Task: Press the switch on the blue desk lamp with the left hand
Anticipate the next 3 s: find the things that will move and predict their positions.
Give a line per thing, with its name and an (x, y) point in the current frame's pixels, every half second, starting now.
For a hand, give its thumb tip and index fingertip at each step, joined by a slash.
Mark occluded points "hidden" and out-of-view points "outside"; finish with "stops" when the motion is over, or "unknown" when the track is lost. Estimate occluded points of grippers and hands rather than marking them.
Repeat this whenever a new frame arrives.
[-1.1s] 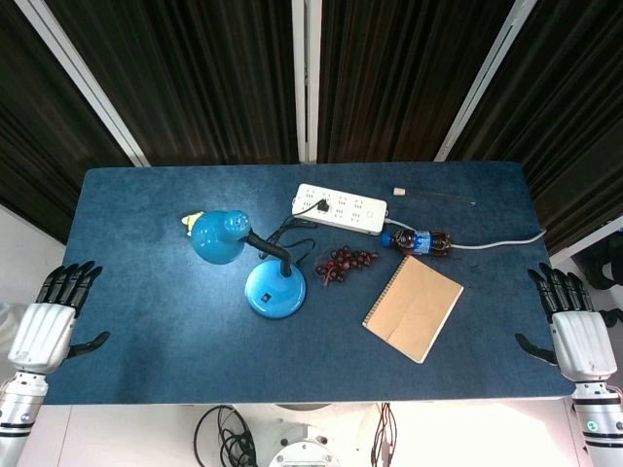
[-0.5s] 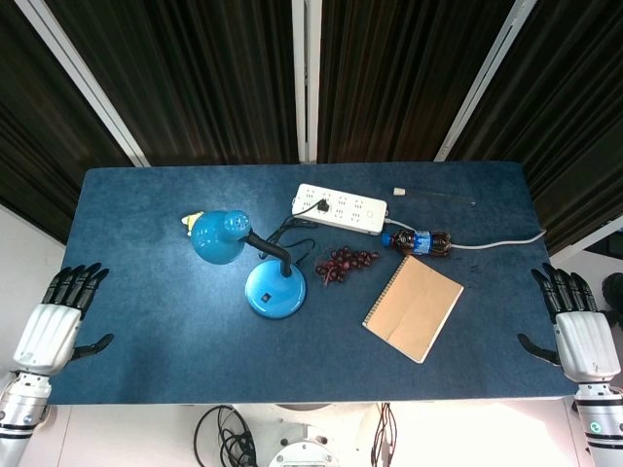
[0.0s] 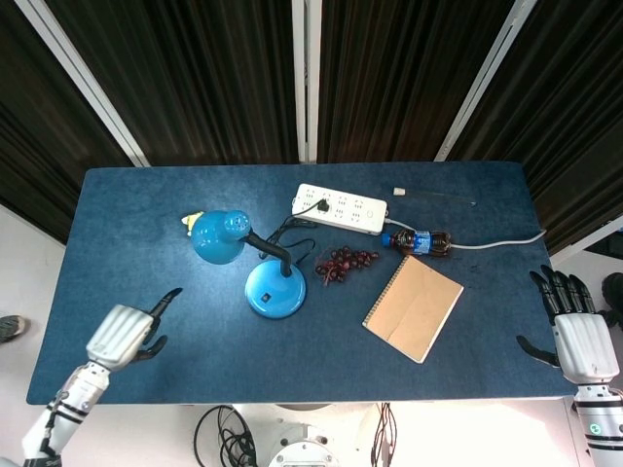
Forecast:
left hand: (165, 337)/(181, 289) (220, 340)/(244, 302) (233, 332)/(256, 296) (238, 330)/(263, 295) (239, 328)/(268, 295) (209, 320)/(232, 282) (168, 311)/(178, 264)
right hand: (518, 337)/(531, 271) (525, 338)/(540, 273) (530, 338)/(545, 273) stops

